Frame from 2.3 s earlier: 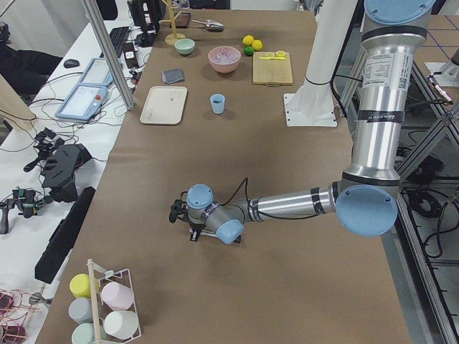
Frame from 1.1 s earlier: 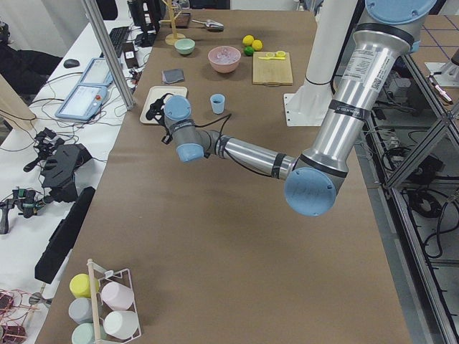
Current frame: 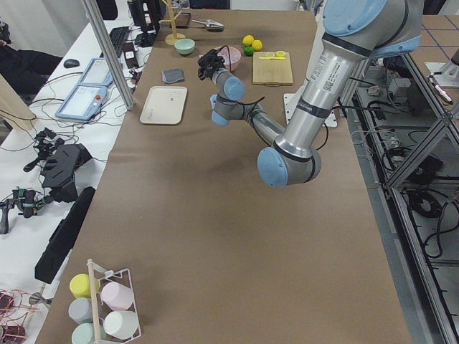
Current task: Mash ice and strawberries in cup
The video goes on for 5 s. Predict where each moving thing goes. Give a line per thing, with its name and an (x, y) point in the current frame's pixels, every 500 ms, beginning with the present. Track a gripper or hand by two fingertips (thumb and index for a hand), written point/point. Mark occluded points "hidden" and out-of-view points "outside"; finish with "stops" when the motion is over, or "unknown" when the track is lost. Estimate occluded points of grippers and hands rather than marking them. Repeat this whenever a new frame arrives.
steel muddler with black tip: (211, 74) (211, 73) (211, 80) (212, 87) (212, 87) (212, 88) (211, 87) (210, 85) (208, 86) (216, 130) (212, 178)
human hand on the left: outside outside (3, 42)/(5, 44) (4, 44)/(6, 45) (6, 47)/(9, 49) (8, 50)/(12, 53) (9, 52)/(13, 55) stops
human hand on the right: (4, 42)/(7, 44) (6, 43)/(2, 46) (8, 41)/(3, 43) (11, 42)/(7, 44) (13, 44)/(9, 47) (14, 46)/(12, 50) (14, 48)/(14, 51) stops
robot's left gripper: (201, 63)/(206, 60) (200, 61)/(205, 58) (200, 68)/(204, 65) (205, 74)/(209, 71) (199, 68)/(204, 65) (202, 71)/(206, 68) (206, 78)/(210, 75) (200, 64)/(204, 62) (197, 76)/(201, 72) (202, 125)/(205, 120) (192, 169)/(195, 163)

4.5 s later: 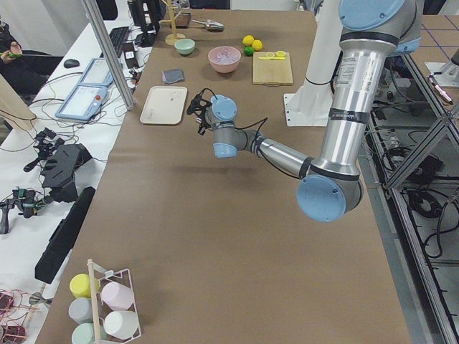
steel muddler with black tip: (216, 132) (212, 180) (210, 215) (209, 226) (207, 237) (206, 244) stops
human hand on the right: (15, 49)/(17, 54) (15, 49)/(17, 54) (16, 49)/(18, 54) (17, 49)/(22, 53) (18, 49)/(27, 53) (19, 49)/(29, 53) (18, 49)/(27, 53) stops
robot's left gripper: (201, 126)/(204, 122) (192, 171)/(194, 166) (193, 222)/(195, 216) (189, 246)/(191, 240) (187, 248)/(188, 241) (178, 238)/(183, 219) (165, 225)/(174, 202) (155, 230)/(165, 204) (173, 237)/(182, 211) (179, 236)/(188, 210) (175, 232)/(185, 208)

